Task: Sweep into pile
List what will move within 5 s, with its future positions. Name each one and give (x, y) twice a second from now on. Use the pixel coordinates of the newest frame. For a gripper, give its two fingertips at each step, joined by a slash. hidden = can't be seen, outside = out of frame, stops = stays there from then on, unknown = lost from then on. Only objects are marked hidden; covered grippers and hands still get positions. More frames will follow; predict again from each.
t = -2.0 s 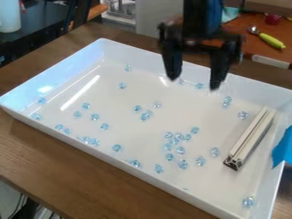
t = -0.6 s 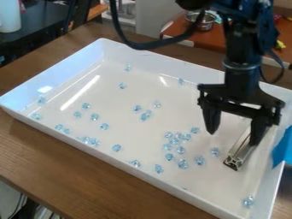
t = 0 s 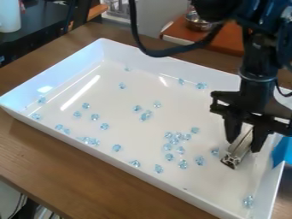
silver aluminum bar: (247, 137) (237, 138) (212, 139) (186, 137) (144, 124) (94, 110) (81, 98) (126, 95) (186, 125) (234, 156) (252, 167)
blue crystal beads: (147, 129) (147, 129) (145, 129) (140, 127) (125, 121) (102, 116) (88, 114) stops
black robot gripper: (230, 143)/(255, 152) (223, 144)/(245, 152) (198, 144)/(218, 152) (171, 141)/(189, 147) (129, 128)/(145, 133) (76, 115)/(90, 121) (62, 104)/(75, 109) (110, 101)/(126, 106) (172, 131)/(194, 136) (220, 162)/(247, 169) (239, 173)/(266, 180)

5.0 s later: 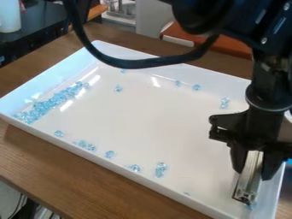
silver aluminum bar: (252, 167) (235, 167) (218, 167) (190, 128) (223, 143) (248, 170) (245, 166) (220, 148) (195, 129) (207, 137) (224, 158)
black robot gripper: (239, 173)/(266, 180) (221, 172)/(247, 180) (203, 172)/(228, 181) (178, 136)/(201, 142) (209, 150)/(234, 157) (235, 176)/(261, 184) (232, 171)/(257, 179) (206, 152)/(230, 161) (181, 134)/(203, 143) (193, 141)/(215, 151) (211, 162)/(233, 172)

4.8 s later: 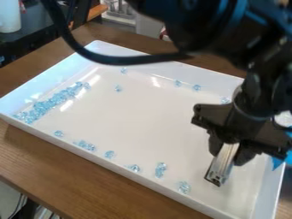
silver aluminum bar: (229, 152) (215, 164) (192, 160) (166, 148) (126, 135) (100, 122) (123, 112) (147, 102) (195, 105) (241, 112) (250, 124)
blue crystal beads: (86, 114) (86, 114) (85, 114) (83, 113) (78, 113) (74, 112) (72, 113) stops
black robot gripper: (215, 156)/(238, 166) (202, 167)/(223, 178) (179, 166)/(198, 177) (154, 151)/(171, 161) (112, 140)/(128, 148) (84, 129)/(98, 136) (110, 119)/(126, 125) (135, 109)/(153, 114) (183, 111)/(203, 117) (228, 118)/(250, 125) (238, 131)/(259, 139)

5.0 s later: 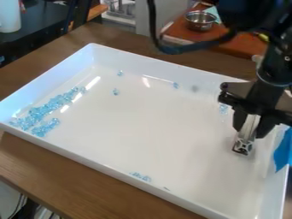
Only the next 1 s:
silver aluminum bar: (250, 124) (211, 114) (172, 104)
black robot gripper: (238, 131)/(259, 139) (199, 120)/(218, 127) (160, 109)/(177, 115)

